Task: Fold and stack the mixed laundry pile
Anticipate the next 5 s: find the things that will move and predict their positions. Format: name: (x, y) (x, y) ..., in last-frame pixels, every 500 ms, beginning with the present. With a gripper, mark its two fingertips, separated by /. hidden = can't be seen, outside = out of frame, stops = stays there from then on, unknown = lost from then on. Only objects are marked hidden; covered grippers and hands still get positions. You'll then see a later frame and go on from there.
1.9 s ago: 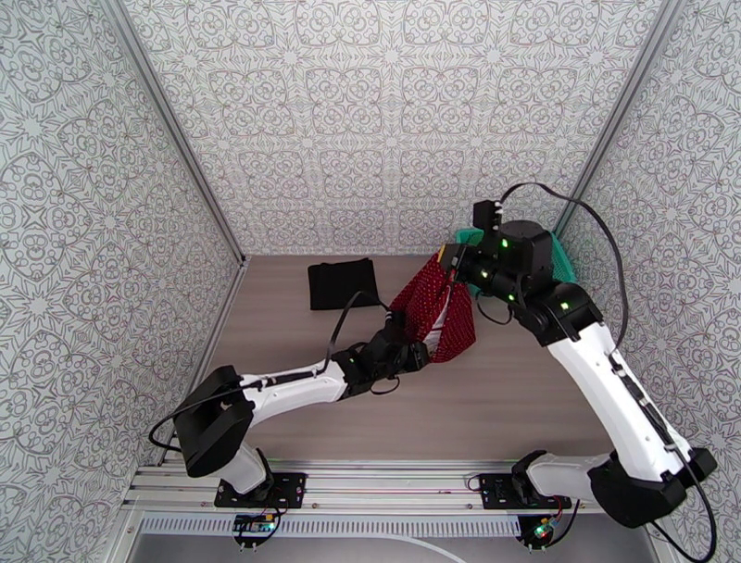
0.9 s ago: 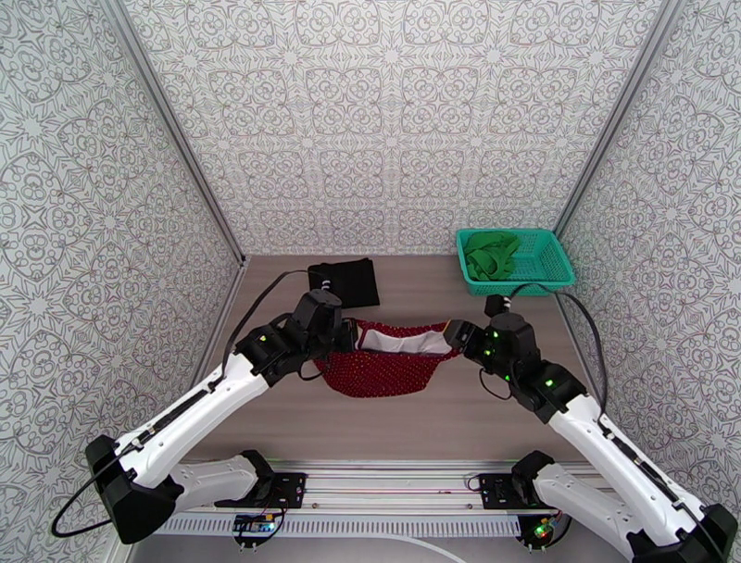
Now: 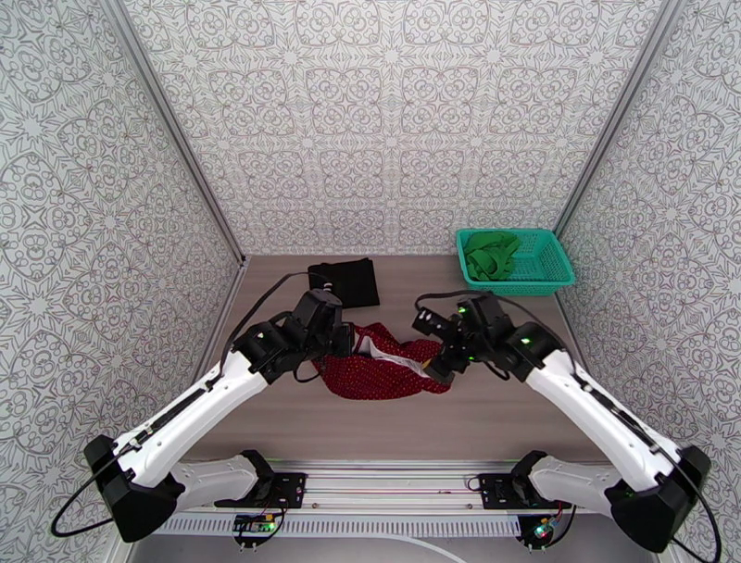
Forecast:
red polka-dot skirt: (379, 364) (372, 364) (373, 364) (375, 364) (383, 362) (395, 360) (405, 358) stops
left gripper: (358, 341)/(355, 336) (358, 341)/(355, 336) (357, 341)/(355, 336) (356, 342)/(354, 337) (364, 349)/(361, 340) (379, 361)/(375, 344) (390, 366)/(385, 343) (387, 348)/(387, 326) (368, 361)/(399, 337) (366, 363)/(388, 341) (370, 359)/(379, 337)
right gripper: (424, 370)/(427, 364) (398, 394)/(402, 388) (406, 382)/(409, 376) (415, 371)/(417, 365) (422, 357)/(424, 351) (428, 342)/(430, 336) (433, 331)/(435, 325) (431, 334)/(433, 328) (431, 337)/(433, 331) stops

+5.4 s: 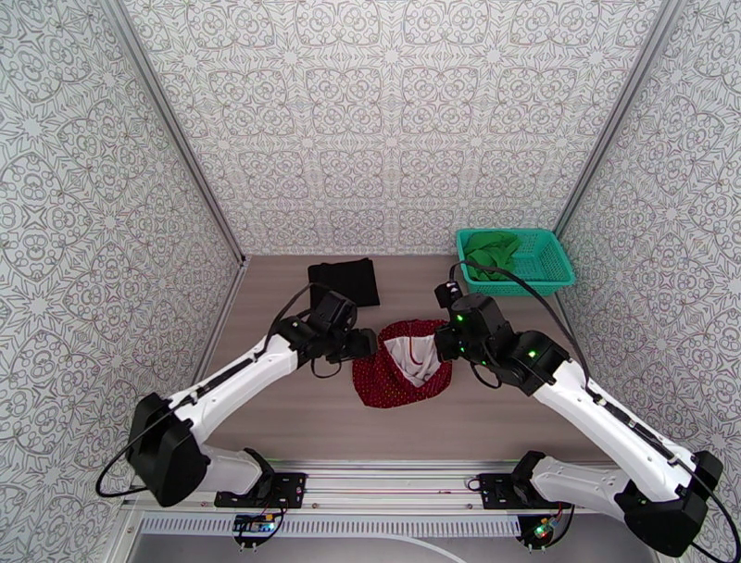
red polka-dot skirt: (402, 364) (402, 364) (402, 364) (402, 364) (405, 341) (402, 320) (384, 309) (359, 297) (402, 344) (319, 299) (312, 314)
left gripper: (374, 353)/(373, 331) (381, 350)/(391, 330) (380, 352)/(393, 336) (382, 351)/(389, 343) (356, 322)/(356, 316) (321, 289)/(318, 282) (301, 288)/(299, 281) (288, 303)/(285, 296) (308, 332)/(306, 325) (249, 280)/(246, 273) (278, 332)/(275, 325)
right gripper: (435, 343)/(438, 337) (435, 344)/(438, 338) (435, 345)/(438, 339) (435, 345)/(438, 339) (458, 326)/(461, 321) (471, 286)/(473, 280) (455, 268)/(457, 262) (432, 269)/(433, 263) (457, 282)/(459, 276) (390, 245)/(392, 240) (388, 277)/(390, 271)

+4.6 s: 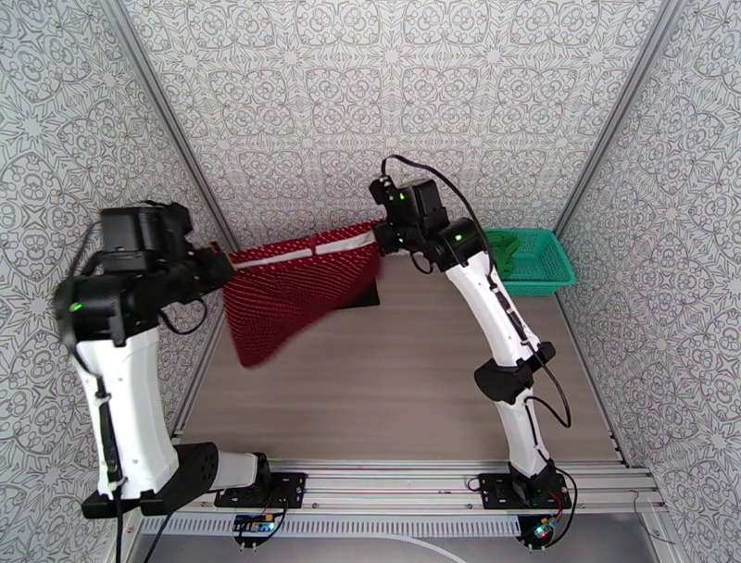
red polka-dot skirt: (295, 285) (316, 321) (337, 357) (372, 359) (391, 362) stops
left gripper: (234, 268)/(230, 261) (289, 348)/(287, 341) (345, 427)/(343, 422) (413, 420)/(413, 415) (437, 415)/(449, 411) (421, 410)/(459, 408) (340, 412)/(384, 392) (304, 421)/(336, 398) (300, 423)/(327, 403) (303, 420)/(329, 403) (309, 416)/(324, 407)
right gripper: (374, 236)/(375, 231) (392, 287)/(394, 281) (410, 337)/(413, 332) (434, 321)/(437, 317) (450, 316)/(449, 303) (462, 327)/(458, 306) (455, 354)/(452, 333) (435, 371)/(428, 350) (426, 375)/(417, 354) stops

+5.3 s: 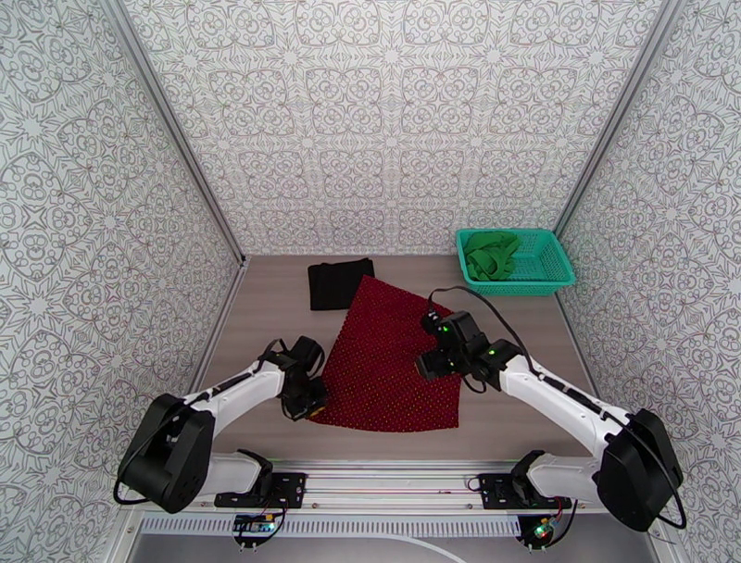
red polka-dot skirt: (395, 363) (390, 361) (383, 364) (375, 366) (374, 366) (374, 366) (376, 361) (379, 354) (384, 344) (389, 341) (391, 341)
left gripper: (314, 414)/(320, 409) (303, 402)/(308, 397) (292, 404)/(296, 400) (280, 407)/(284, 402) (278, 404)/(281, 400) (278, 401)/(281, 396) (277, 385)/(281, 380) (297, 348)/(301, 344) (342, 292)/(347, 288) (354, 287)/(363, 282) (344, 288)/(369, 275)
right gripper: (425, 380)/(416, 360) (415, 402)/(402, 382) (412, 432)/(395, 414) (409, 461)/(388, 446) (409, 465)/(396, 451) (405, 459)/(401, 454) (412, 450)/(408, 445) (426, 426)/(423, 421) (447, 385)/(444, 380) (450, 370)/(445, 364) (452, 365)/(442, 352)

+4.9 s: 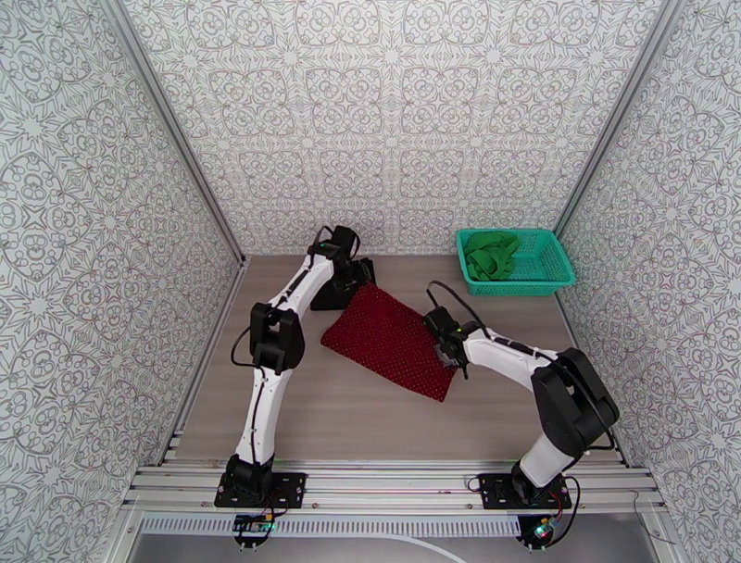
red polka-dot skirt: (391, 341) (391, 341) (391, 341) (394, 342) (409, 348) (421, 352) (420, 349) (415, 348) (408, 347) stops
left gripper: (348, 291)/(372, 279) (327, 285)/(359, 271) (317, 314)/(344, 300) (320, 320)/(346, 307) (327, 337)/(350, 327) (341, 350)/(361, 343) (369, 344)/(388, 340) (366, 341)/(377, 338) stops
right gripper: (453, 367)/(441, 357) (452, 362)/(442, 344) (452, 382)/(437, 372) (452, 382)/(437, 373) (464, 377)/(455, 372) (474, 369)/(468, 366) (468, 349)/(462, 346) (451, 337)/(445, 335) (422, 333)/(416, 331) (406, 336)/(392, 334) (414, 328)/(386, 326)

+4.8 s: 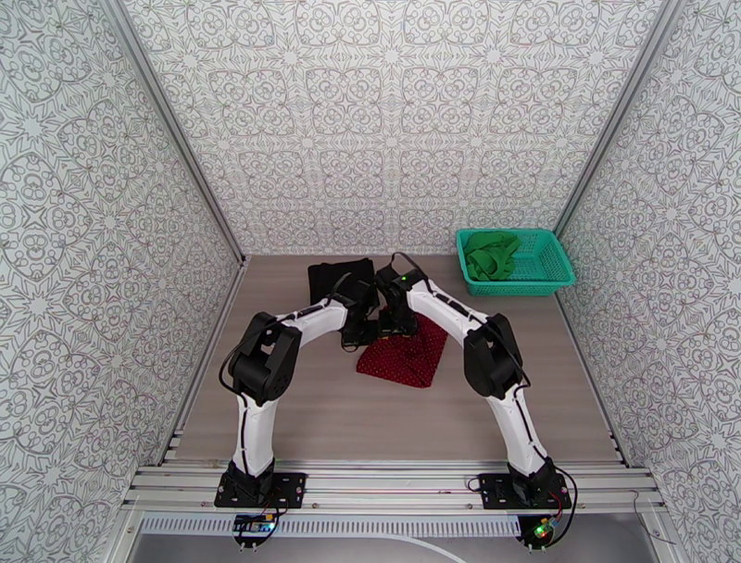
left gripper: (365, 342)/(375, 339) (365, 342)/(375, 339) (365, 342)/(375, 339) (365, 342)/(375, 339) (365, 342)/(375, 339) (359, 339)/(369, 337) (355, 327)/(367, 324) (396, 352)/(410, 350) (373, 355)/(385, 352) (352, 350)/(362, 346) (368, 344)/(379, 336)
right gripper: (410, 336)/(384, 335) (420, 316)/(388, 314) (403, 364)/(396, 354) (402, 350)/(395, 343) (395, 356)/(388, 349) (379, 362)/(372, 355) (380, 352)/(374, 340) (423, 329)/(417, 317) (417, 333)/(412, 323) (420, 341)/(416, 333) (415, 321)/(410, 312)

